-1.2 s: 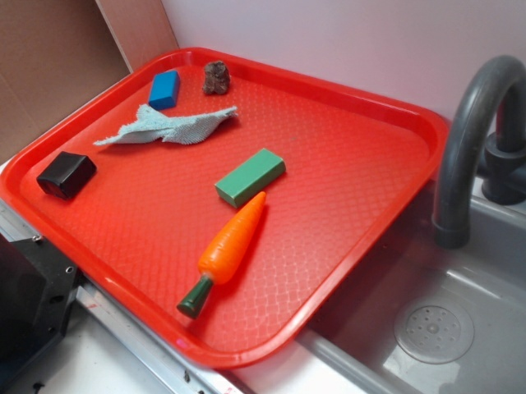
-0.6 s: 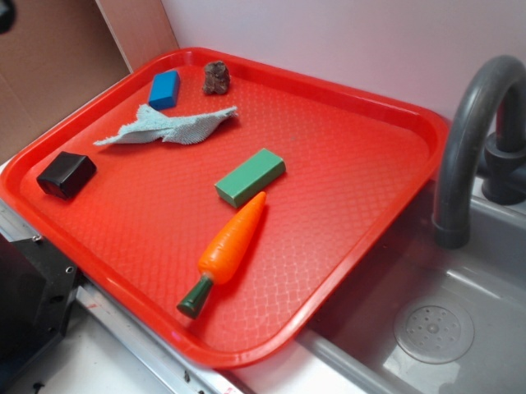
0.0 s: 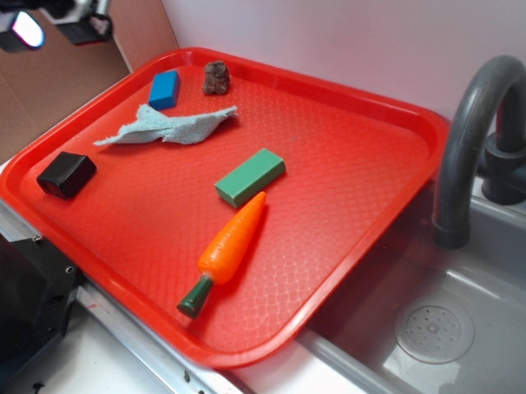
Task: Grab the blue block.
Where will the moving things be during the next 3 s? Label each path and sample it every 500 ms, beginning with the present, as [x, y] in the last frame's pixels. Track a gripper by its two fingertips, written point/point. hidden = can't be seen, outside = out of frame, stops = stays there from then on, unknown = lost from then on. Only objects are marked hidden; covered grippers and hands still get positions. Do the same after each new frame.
blue block: [164, 89] [164, 89] [164, 89] [164, 89] [164, 89] [164, 89] [136, 48]
robot's right gripper: [38, 46]/[94, 39] [94, 68]/[148, 58] [126, 85]/[177, 78] [138, 91]/[186, 84] [145, 93]/[185, 85] [152, 92]/[184, 86] [130, 47]/[167, 45]

